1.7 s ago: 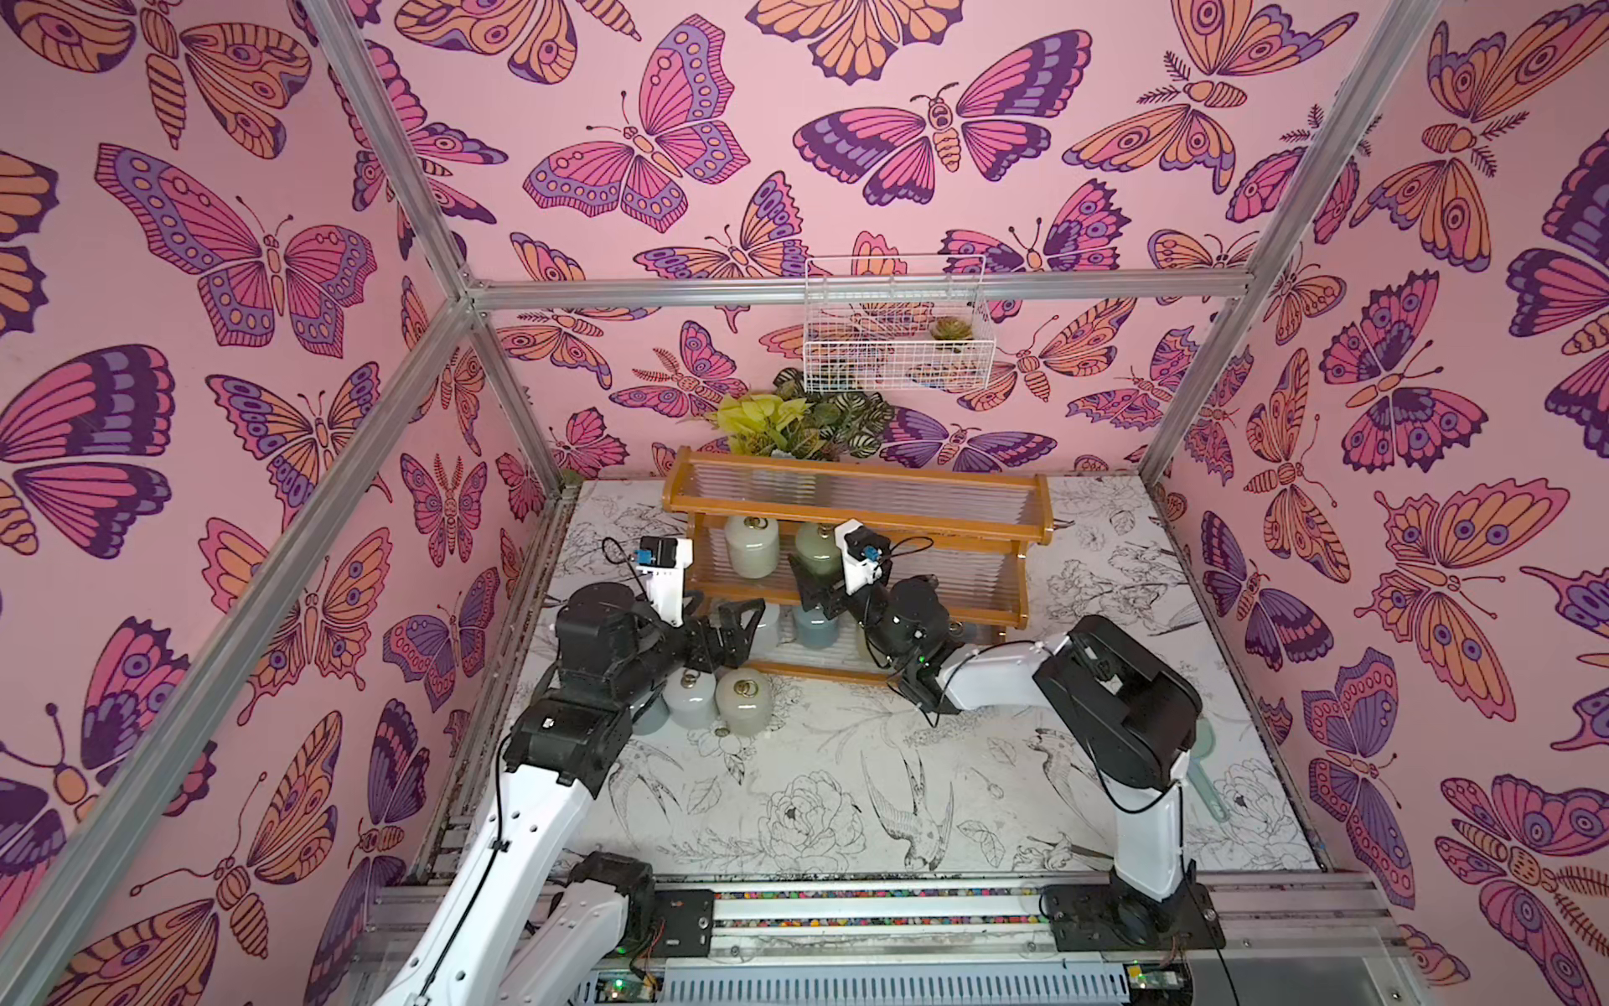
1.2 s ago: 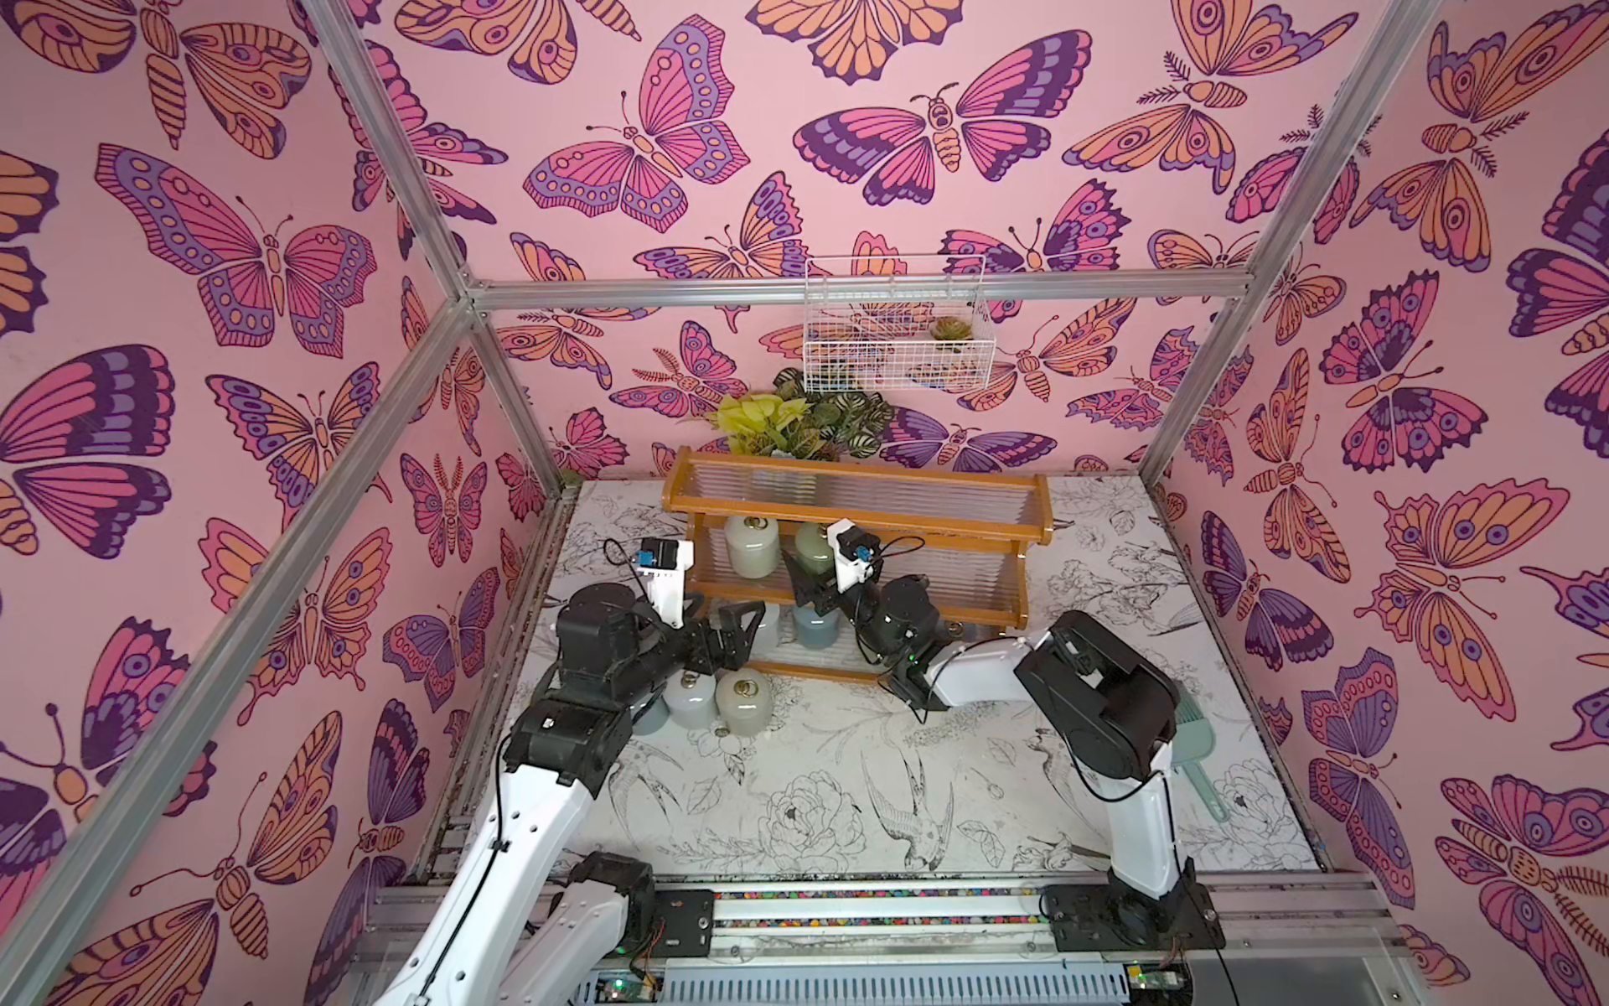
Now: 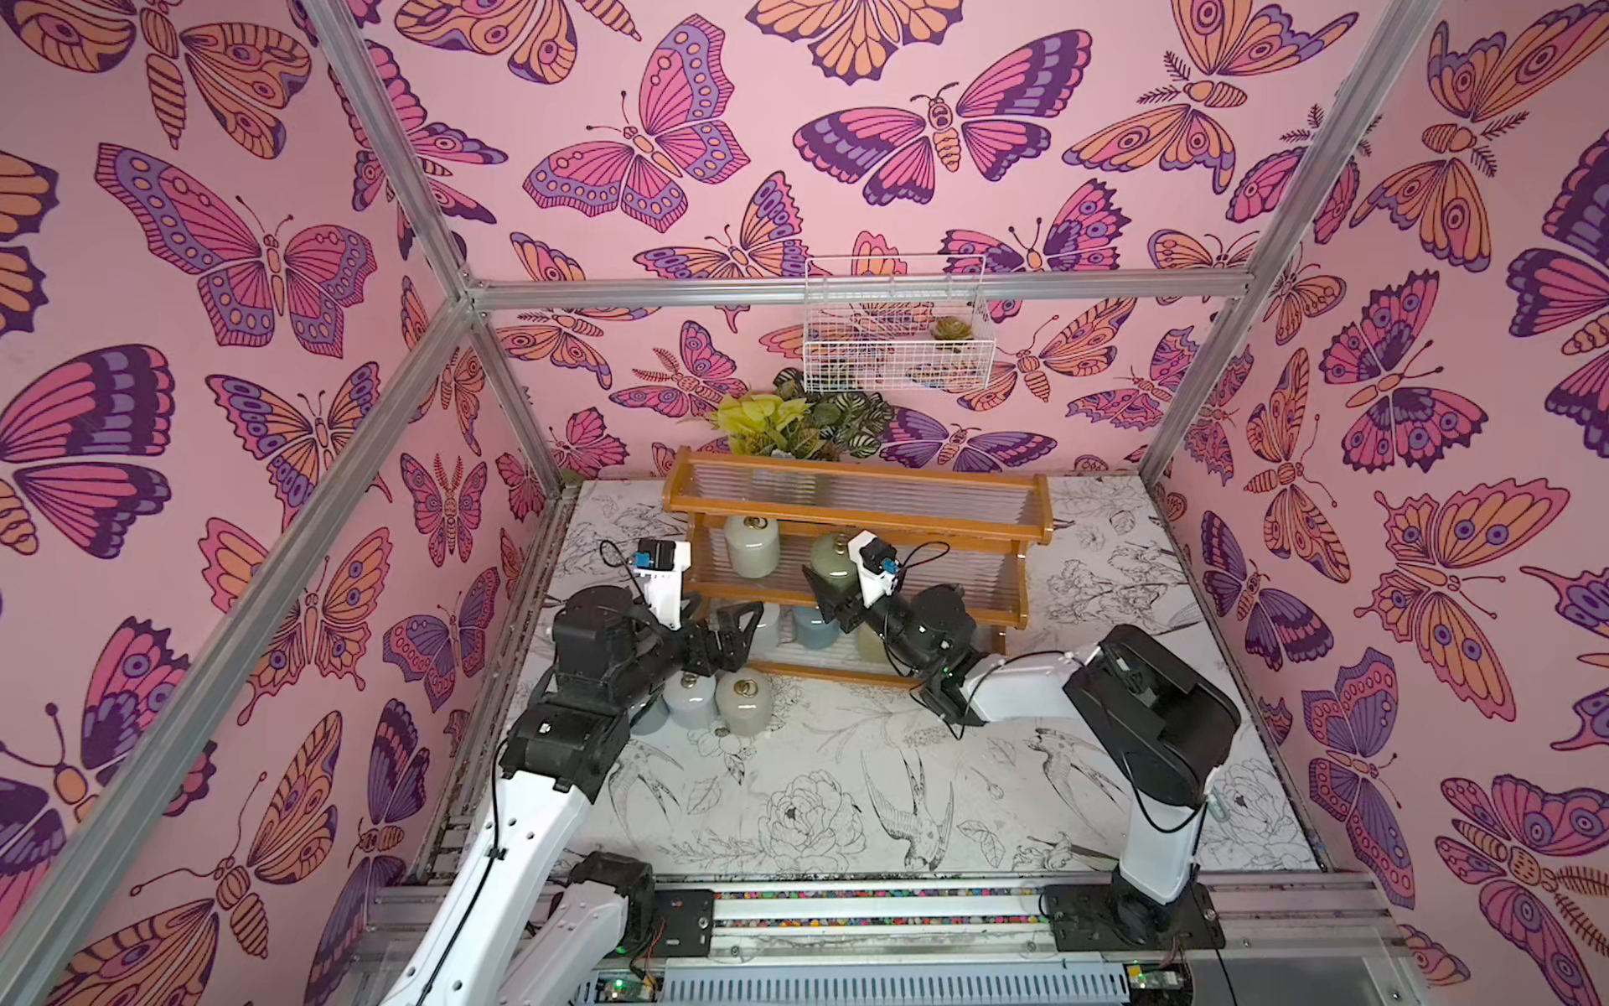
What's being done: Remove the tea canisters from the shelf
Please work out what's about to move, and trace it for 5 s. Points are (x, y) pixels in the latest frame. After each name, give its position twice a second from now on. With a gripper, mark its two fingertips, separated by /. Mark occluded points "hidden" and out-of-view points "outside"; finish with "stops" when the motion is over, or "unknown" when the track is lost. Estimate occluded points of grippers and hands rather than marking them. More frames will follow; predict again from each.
green tea canister: (832, 566) (816, 620) (801, 675) (795, 698) stops
robot's right gripper: (804, 568)/(845, 537) (801, 618)/(834, 577) (774, 689)/(799, 642) (773, 719)/(797, 674) (770, 720)/(795, 678) (767, 716)/(795, 673) (767, 716)/(800, 668) (778, 688)/(816, 635) (751, 608)/(800, 559) (732, 585)/(779, 542) (724, 557)/(771, 518)

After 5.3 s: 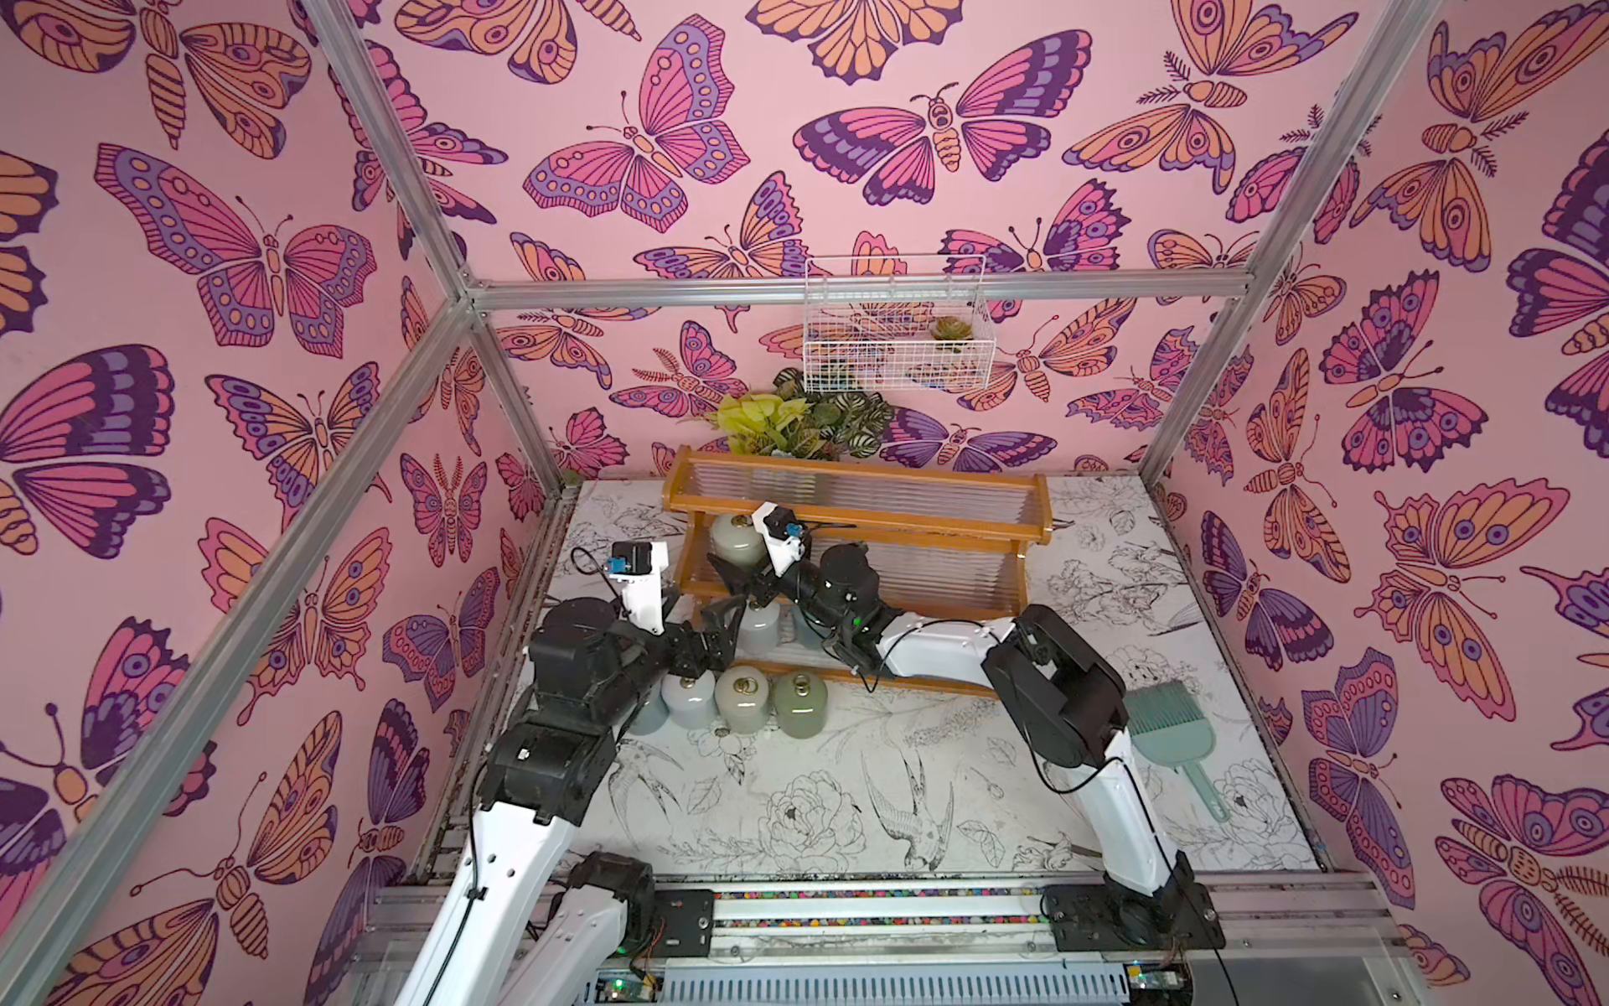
cream tea canister: (737, 546) (731, 542) (737, 545) (763, 552) (771, 586) (739, 662) (711, 724) (699, 741) (691, 752) stops
robot's right gripper: (710, 553)/(755, 512) (706, 544)/(742, 510) (710, 549)/(746, 515) (739, 558)/(774, 522) (747, 593)/(778, 549) (719, 686)/(741, 631) (692, 752)/(707, 692) (677, 772)/(691, 715) (671, 777)/(685, 722) stops

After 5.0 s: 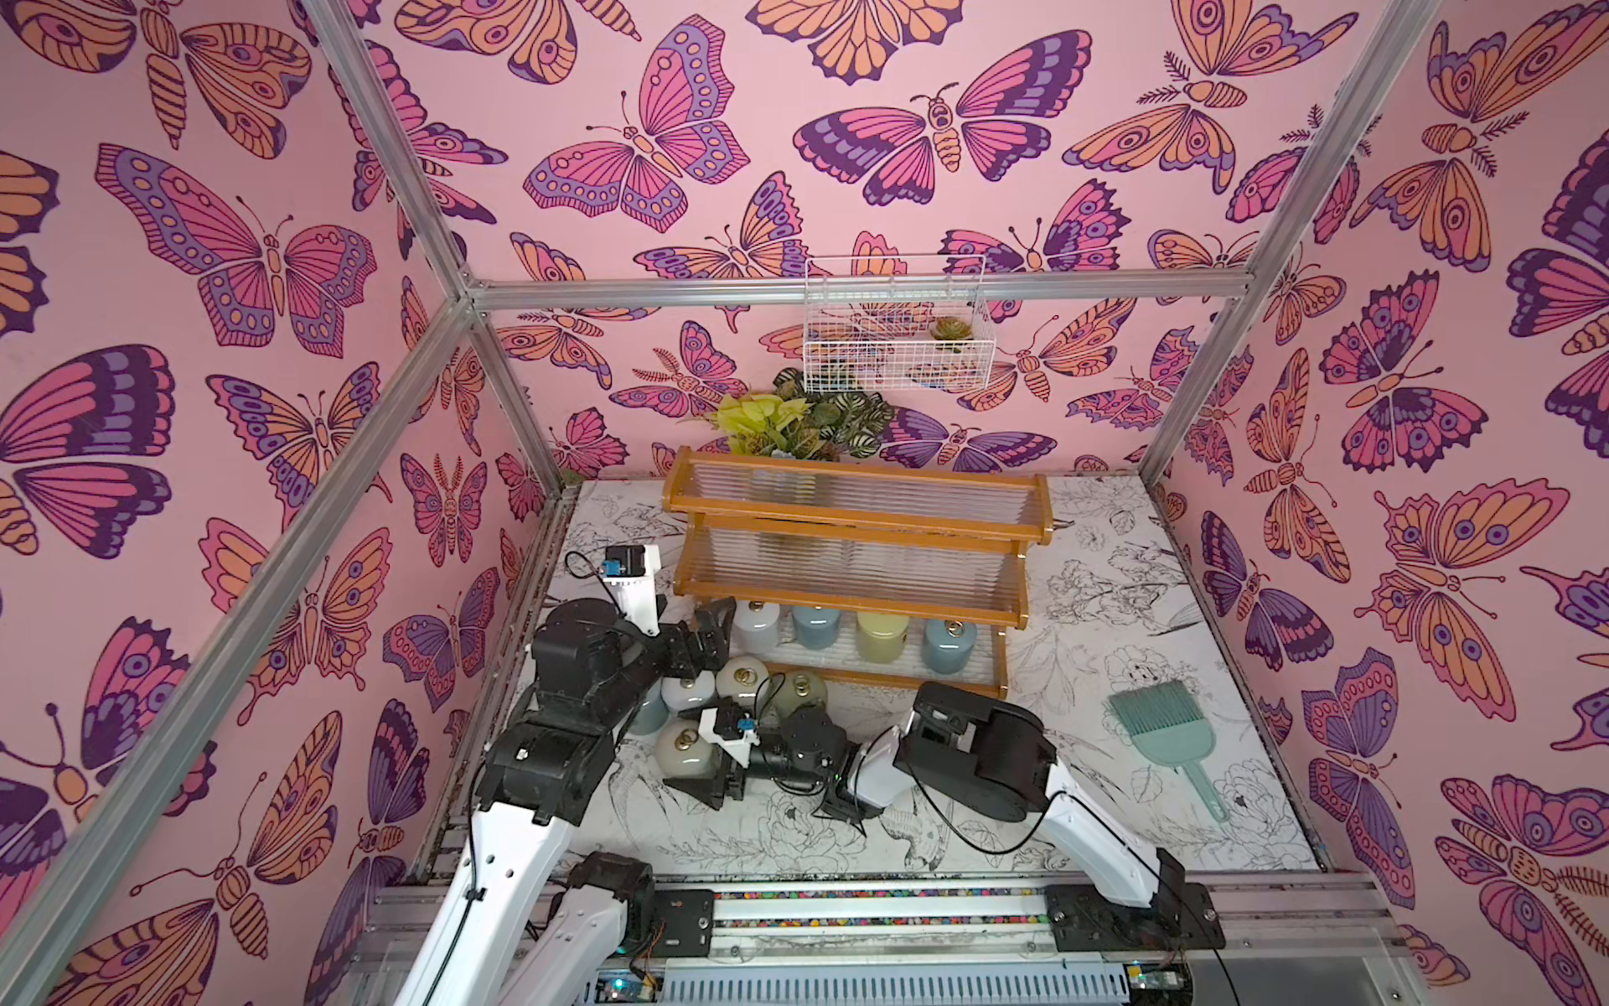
robot's left gripper: (666, 599)/(733, 602) (666, 599)/(733, 601) (677, 596)/(743, 599) (733, 595)/(793, 610) (777, 601)/(831, 628) (782, 595)/(835, 623) (779, 594)/(833, 624) stops
robot's right gripper: (664, 783)/(678, 718) (686, 779)/(700, 703) (771, 684)/(817, 623) (882, 693)/(939, 659) (936, 670)/(1001, 660) (928, 660)/(989, 651) (913, 648)/(974, 640) stops

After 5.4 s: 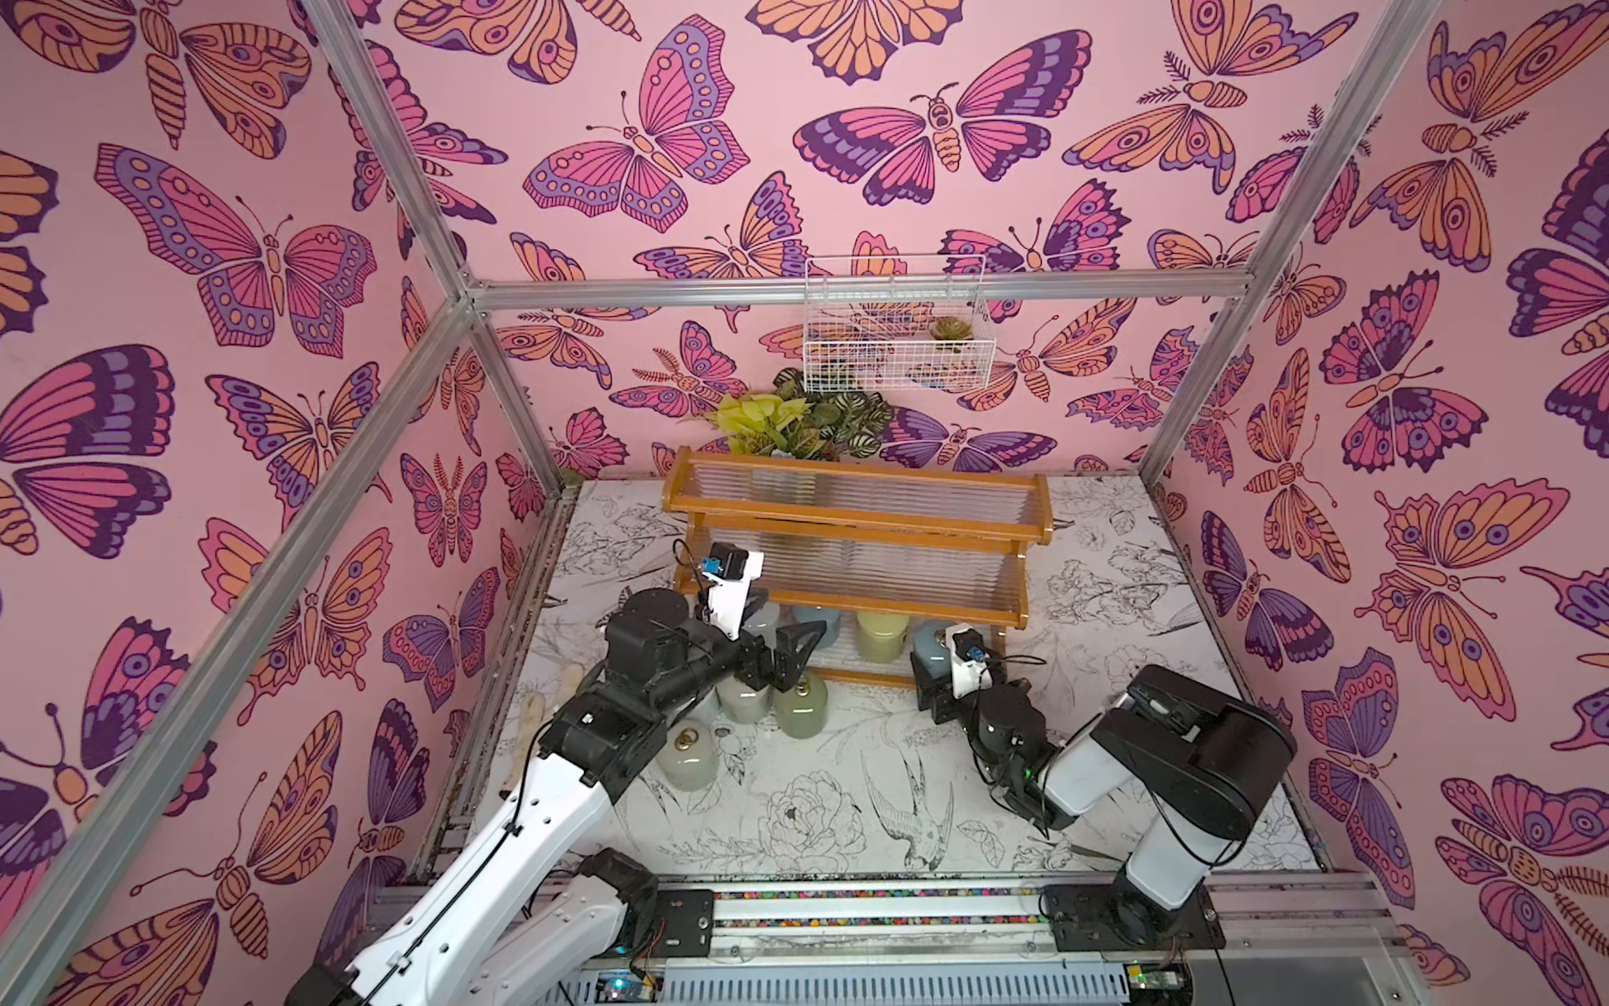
blue tea canister: (935, 649) (890, 689) (850, 752) (781, 754) (747, 752) stops
robot's right gripper: (912, 656)/(960, 640) (866, 704)/(905, 671) (830, 783)/(857, 734) (761, 785)/(782, 733) (726, 779)/(746, 727) (730, 780)/(754, 713) (791, 697)/(840, 642) (870, 687)/(928, 660) (852, 652)/(911, 632) (847, 628)/(906, 611) (847, 619)/(904, 607)

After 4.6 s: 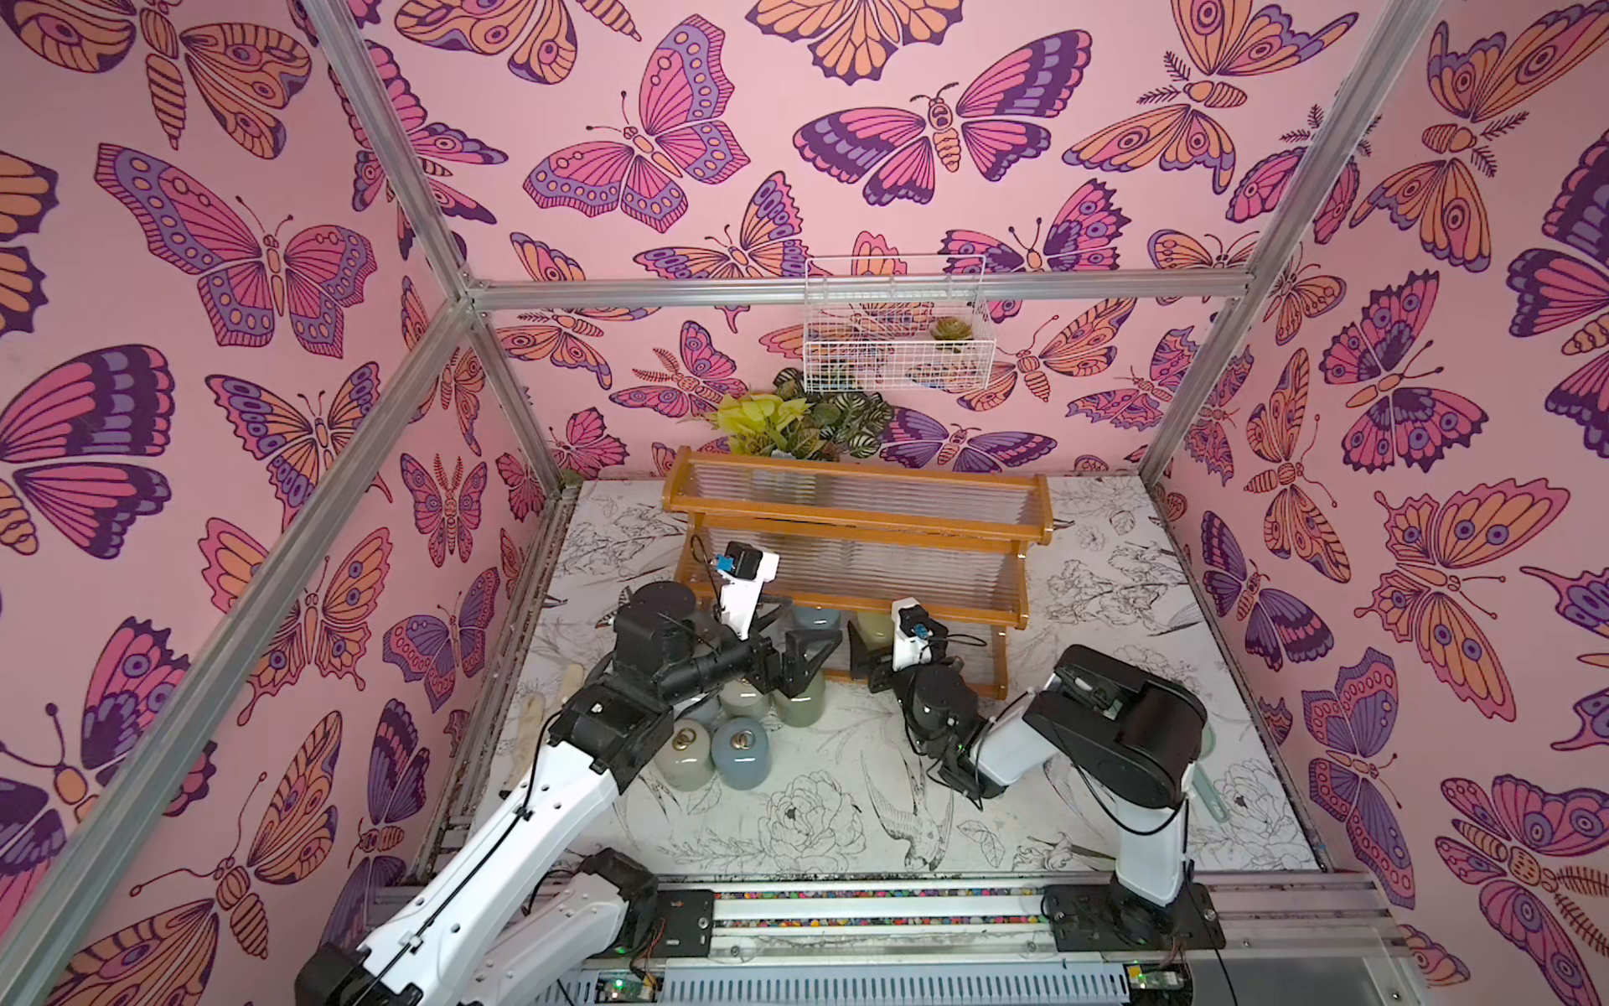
yellow tea canister: (880, 634) (877, 629) (877, 629) (880, 633) (878, 632) (876, 631) (878, 634) (880, 638) (880, 644) (865, 680) (832, 720)
robot's right gripper: (849, 624)/(908, 609) (848, 618)/(906, 607) (853, 618)/(908, 611) (857, 628)/(909, 615) (852, 631)/(911, 614) (855, 619)/(908, 612) (855, 618)/(904, 612) (855, 636)/(904, 621) (856, 646)/(905, 625) (841, 687)/(887, 657) (811, 741)/(847, 697)

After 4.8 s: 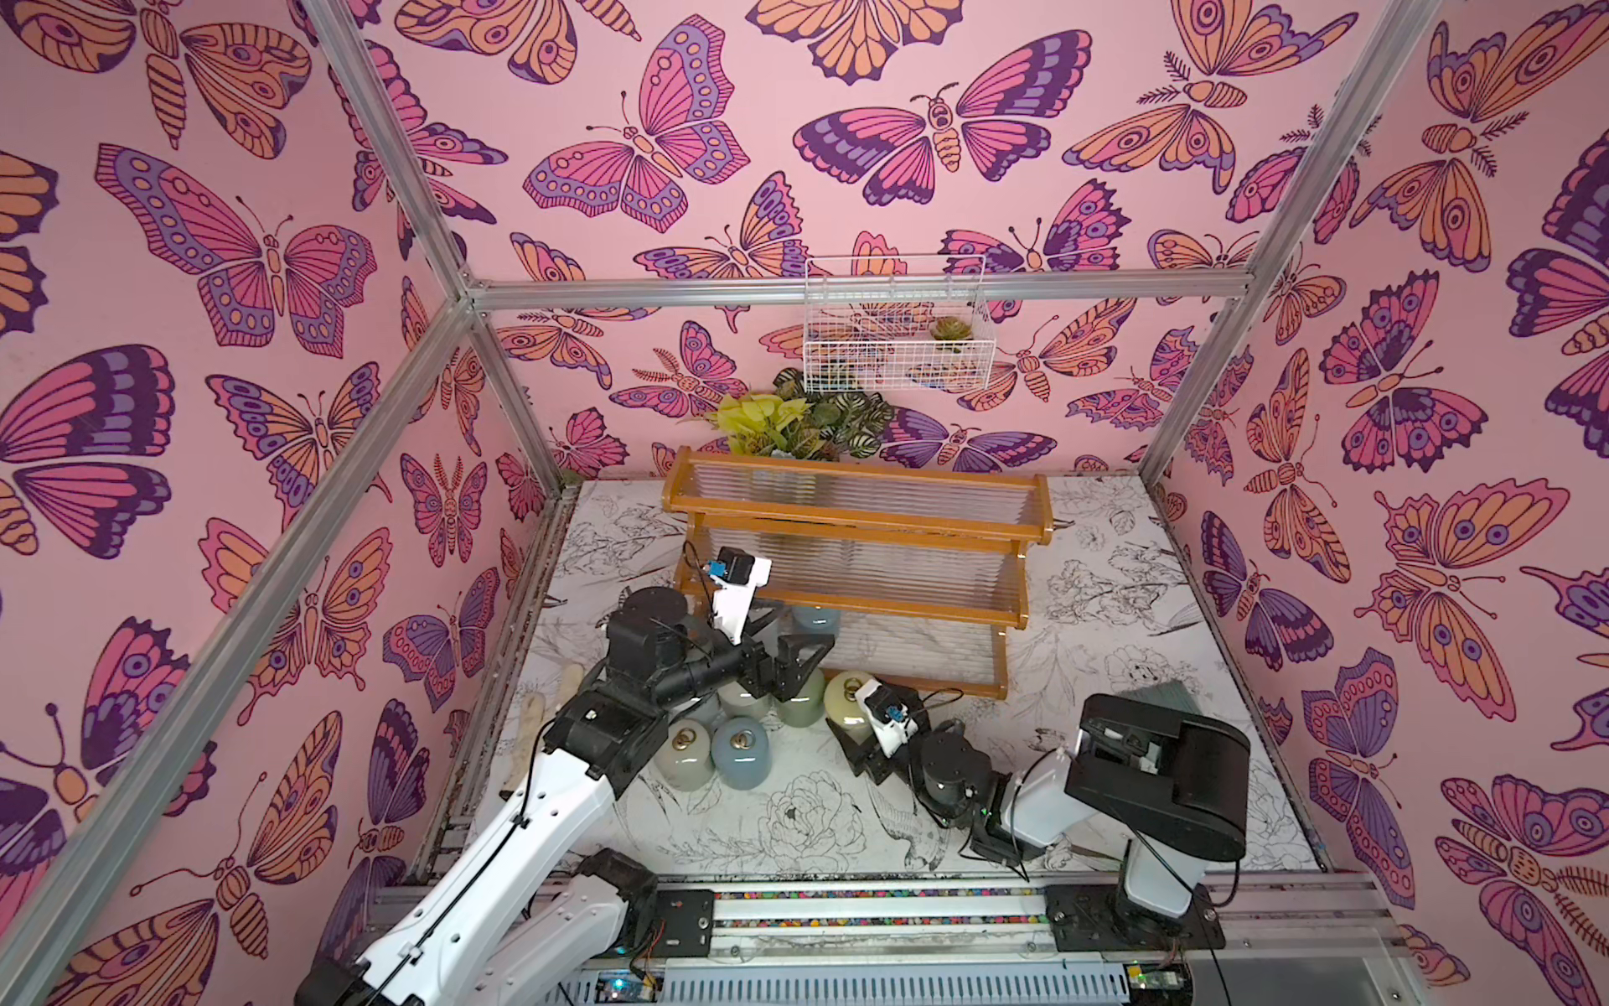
yellow tea canister: (850, 707) (812, 735) (798, 747) stops
robot's right gripper: (828, 720)/(869, 681) (787, 758)/(818, 711) (777, 770)/(805, 721) (776, 762)/(809, 699) (834, 668)/(890, 635) (824, 650)/(877, 628) (802, 623)/(856, 602) (789, 610)/(843, 589) stops

